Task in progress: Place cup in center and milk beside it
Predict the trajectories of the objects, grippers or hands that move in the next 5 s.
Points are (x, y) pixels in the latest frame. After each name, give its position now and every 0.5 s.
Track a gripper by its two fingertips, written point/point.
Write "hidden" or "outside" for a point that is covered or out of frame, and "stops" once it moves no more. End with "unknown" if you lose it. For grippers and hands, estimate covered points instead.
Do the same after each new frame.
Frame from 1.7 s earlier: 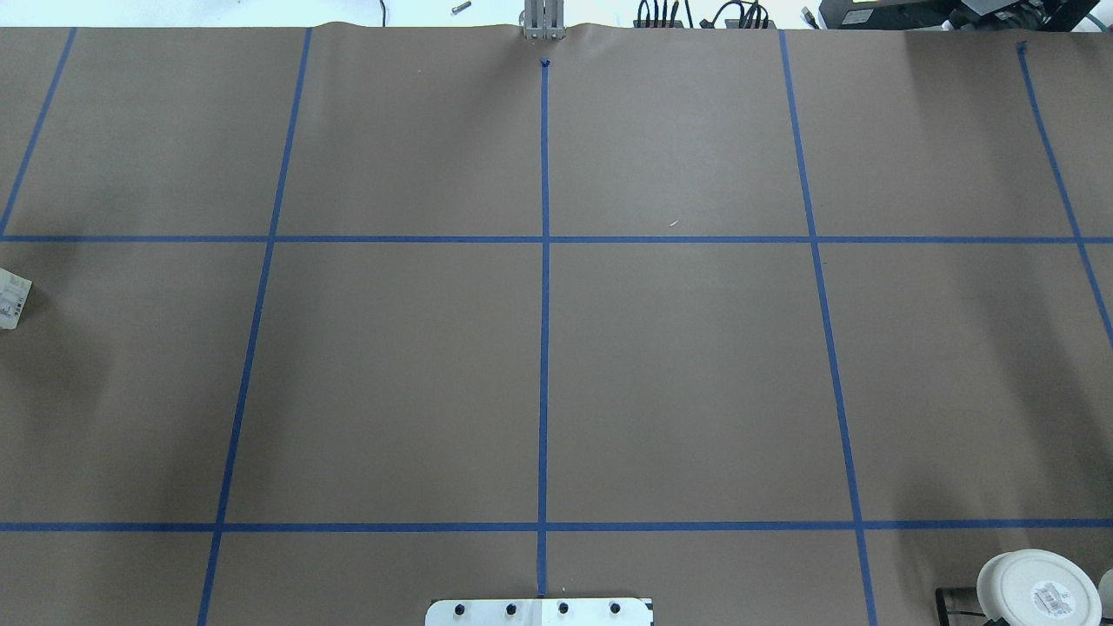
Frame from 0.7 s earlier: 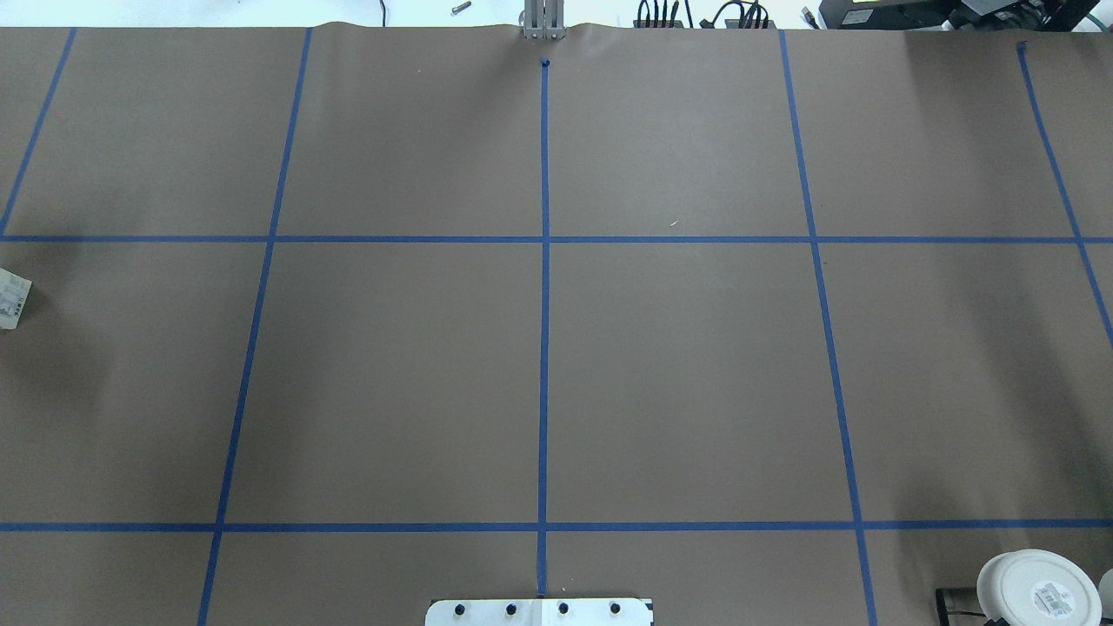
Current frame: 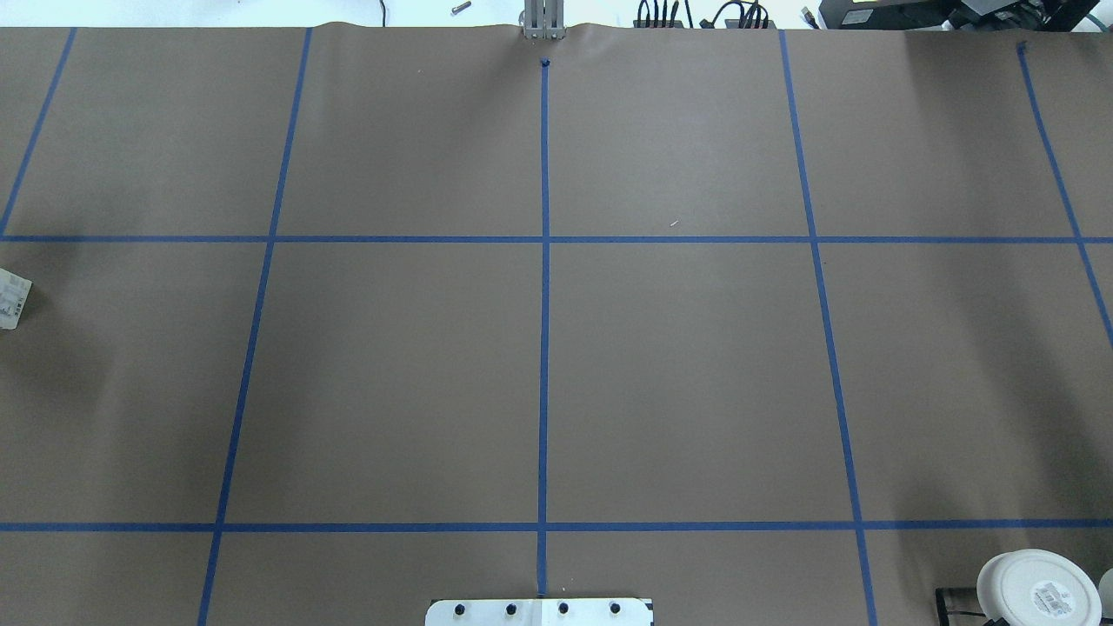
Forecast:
white mug: hidden hidden hidden hidden hidden hidden (1104, 193) (978, 190) (791, 231) (636, 320) (569, 351)
right gripper: outside outside outside outside outside outside outside outside (776, 217)/(790, 222) (611, 305)/(623, 310) (541, 335)/(554, 340)

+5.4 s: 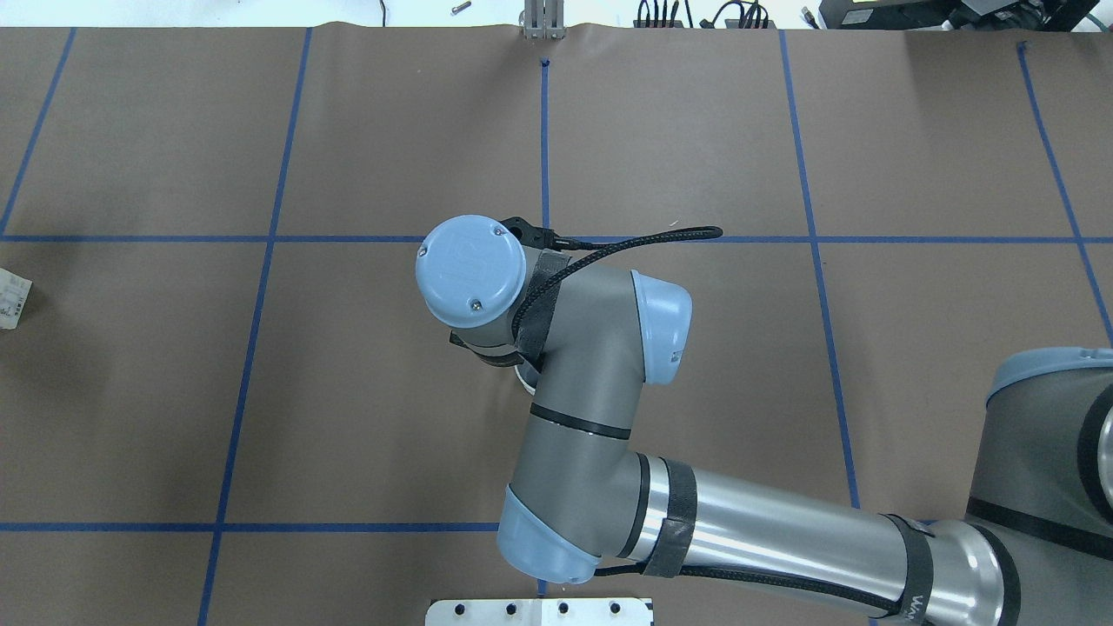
right gripper: (511, 334)/(523, 339) (504, 327)/(524, 335) (494, 315)/(525, 329) (526, 223)/(558, 233) (733, 160)/(765, 164) (1003, 182)/(1033, 181) (1071, 200)/(1101, 198) outside outside outside outside

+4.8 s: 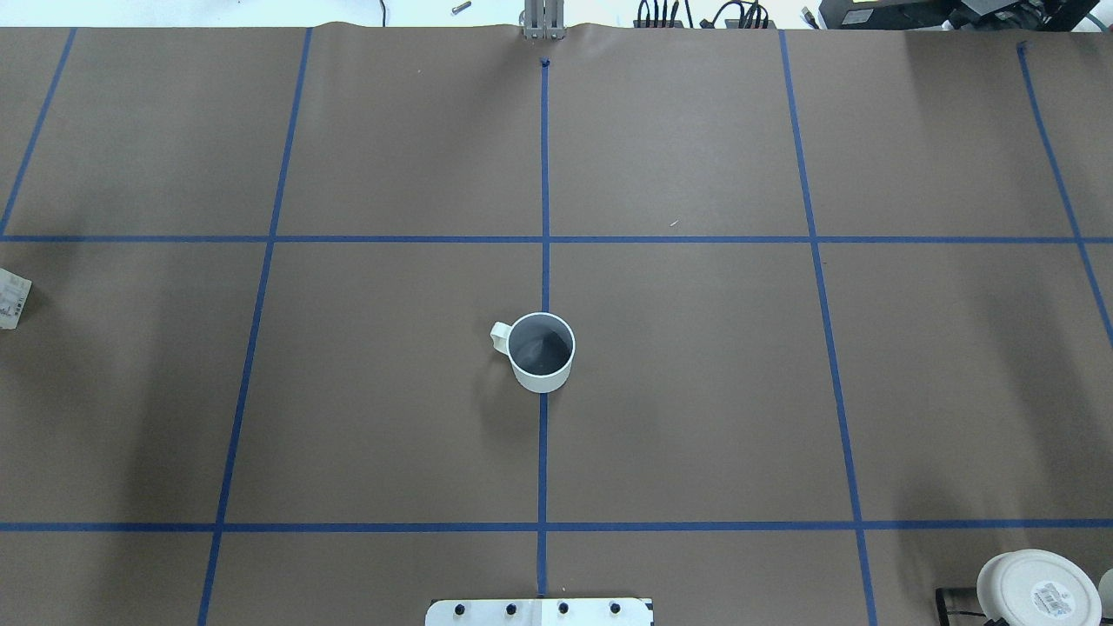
blue and white milk carton: (10, 297) (10, 296) (27, 283) (83, 240) (141, 200) (279, 263) (390, 317) (436, 346) (445, 346) (454, 346) (457, 346)
left gripper: outside outside outside outside (95, 153)/(100, 141) (252, 222)/(253, 209) (378, 282)/(375, 269) (427, 315)/(423, 300) (433, 309)/(427, 287) (440, 303)/(432, 274) (371, 258)/(366, 228)

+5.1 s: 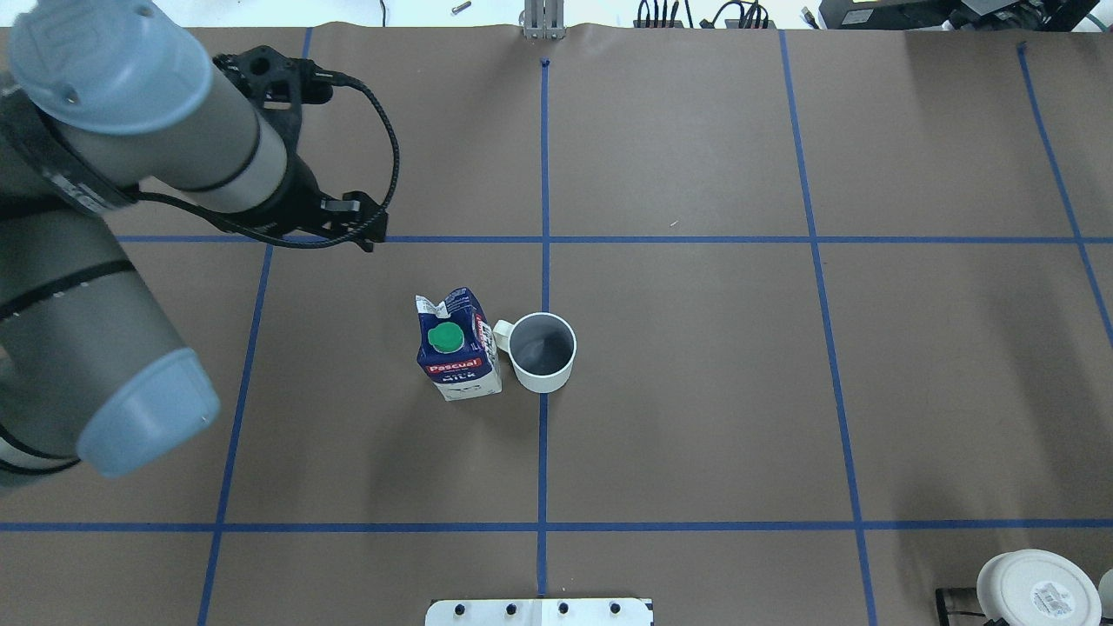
left gripper: (346, 243)/(343, 214) (52, 187)/(55, 160) outside outside outside outside outside outside outside outside outside

